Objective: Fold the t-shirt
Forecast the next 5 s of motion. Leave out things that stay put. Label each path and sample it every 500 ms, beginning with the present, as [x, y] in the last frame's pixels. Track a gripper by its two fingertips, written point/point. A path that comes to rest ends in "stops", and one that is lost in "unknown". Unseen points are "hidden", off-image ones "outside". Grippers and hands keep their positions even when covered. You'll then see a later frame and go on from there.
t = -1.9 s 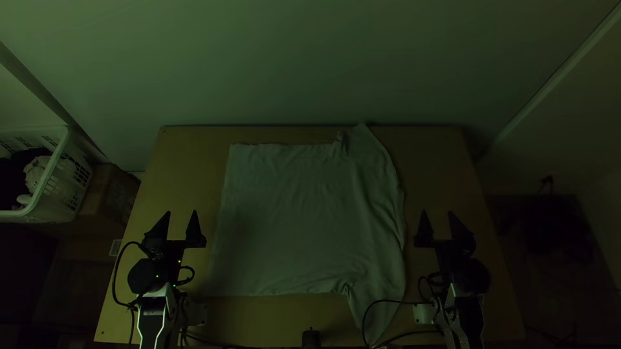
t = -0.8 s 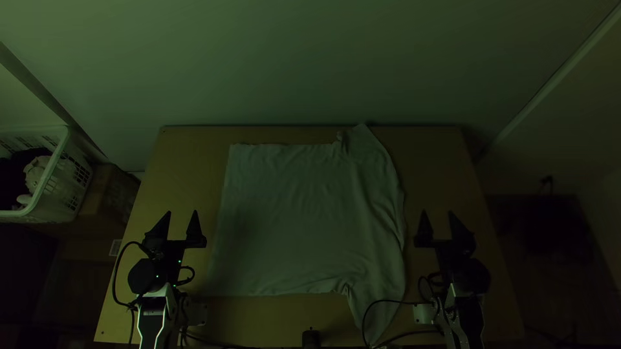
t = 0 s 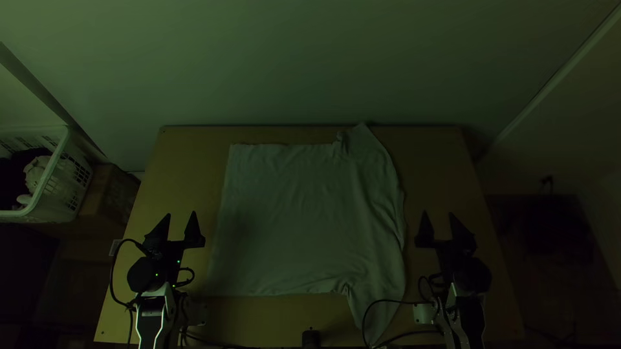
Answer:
robot's left gripper: [170, 214]/[198, 212] [169, 199]/[197, 197] [167, 153]/[198, 151] [183, 124]/[213, 122] [199, 119]/[224, 117] [210, 135]/[233, 132] [215, 142]/[237, 140] [220, 147]/[242, 148] stops
robot's right gripper: [422, 210]/[450, 212] [435, 204]/[466, 205] [444, 174]/[481, 173] [427, 131]/[461, 129] [400, 125]/[428, 123] [390, 129]/[415, 130] [385, 131]/[408, 135] [387, 123]/[409, 129] [382, 129]/[402, 136] [372, 138]/[392, 144] [369, 141]/[390, 147]

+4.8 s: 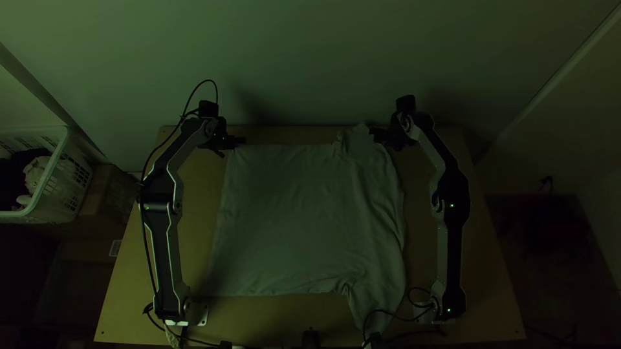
light grey t-shirt: [312, 221] [313, 221] [313, 221] [313, 221] [313, 222] [313, 228] [313, 233] stops
robot's left gripper: [221, 146]/[243, 146] [221, 146]/[242, 146] [218, 144]/[236, 143] [223, 141]/[223, 141] [219, 145]/[222, 145] [208, 162]/[227, 160] [214, 178]/[214, 178] [213, 199]/[213, 199] [197, 193]/[221, 191] [187, 209]/[214, 211] [184, 246]/[210, 256]
robot's right gripper: [369, 139]/[390, 145] [369, 143]/[389, 147] [377, 142]/[397, 147] [379, 137]/[400, 142] [382, 141]/[404, 145] [383, 158]/[407, 162] [385, 182]/[410, 185] [383, 202]/[407, 204] [392, 207]/[418, 209] [407, 220]/[434, 222] [406, 250]/[435, 251]

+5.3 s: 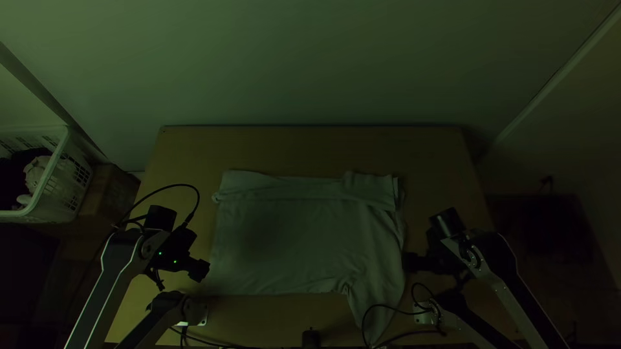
robot's left gripper: [184, 260]/[209, 272] [185, 268]/[208, 283] [188, 269]/[208, 287] [194, 272]/[211, 293] [198, 271]/[214, 294] [196, 270]/[213, 292] [192, 272]/[210, 293] [197, 275]/[214, 297] [199, 275]/[216, 296] [202, 261]/[222, 278] [198, 244]/[220, 258]
robot's right gripper: [400, 265]/[428, 266] [395, 275]/[424, 276] [393, 278]/[421, 279] [390, 281]/[418, 281] [390, 285]/[417, 285] [387, 288]/[414, 286] [386, 290]/[412, 287] [383, 294]/[410, 290] [382, 298]/[408, 294] [385, 281]/[410, 279] [390, 260]/[416, 259]

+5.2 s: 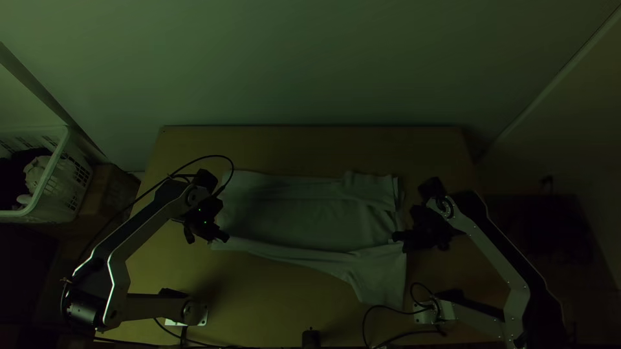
light grey t-shirt: [316, 224] [315, 214] [313, 207] [312, 204] [311, 202] [310, 201] [310, 201] [310, 201] [312, 201] [314, 201] [276, 201]
robot's left gripper: [198, 232]/[221, 245] [200, 211]/[224, 222] [203, 190]/[227, 199] [206, 177]/[230, 184] [207, 178]/[230, 184] [204, 176]/[225, 175] [209, 191]/[226, 186] [215, 195]/[230, 190] [239, 193]/[254, 191] [239, 193]/[257, 191] [198, 198]/[220, 195]
robot's right gripper: [389, 251]/[415, 251] [392, 230]/[418, 232] [389, 209]/[414, 212] [386, 189]/[410, 193] [384, 182]/[406, 184] [406, 168]/[430, 171] [423, 138]/[448, 146] [429, 133]/[453, 143] [430, 134]/[455, 144] [428, 141]/[453, 151] [420, 152]/[444, 161]

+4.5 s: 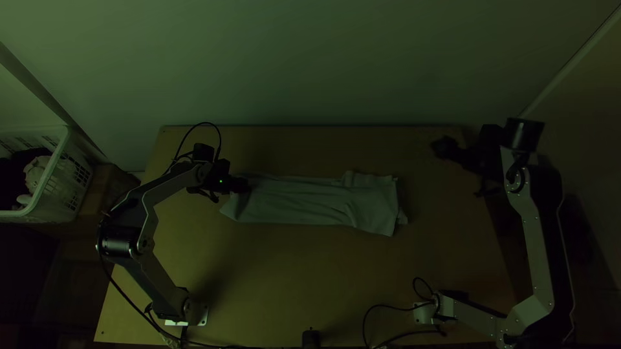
light grey t-shirt: [314, 201] [276, 201] [253, 201] [258, 199] [278, 198] [291, 199] stops
robot's left gripper: [239, 193]/[257, 191] [198, 198]/[220, 195] [165, 189]/[189, 186] [189, 169]/[217, 172] [239, 164]/[266, 170] [292, 183]/[316, 193] [323, 193]/[348, 199] [305, 167]/[331, 171] [221, 131]/[250, 128] [152, 137]/[184, 133] [119, 169]/[155, 162]
robot's right gripper: [428, 141]/[453, 151] [420, 152]/[444, 161] [418, 157]/[442, 165] [426, 157]/[450, 165] [430, 165]/[455, 173] [433, 178]/[458, 187] [427, 193]/[451, 201] [424, 177]/[449, 183] [440, 139]/[469, 143] [472, 129]/[508, 131] [478, 172]/[518, 170]

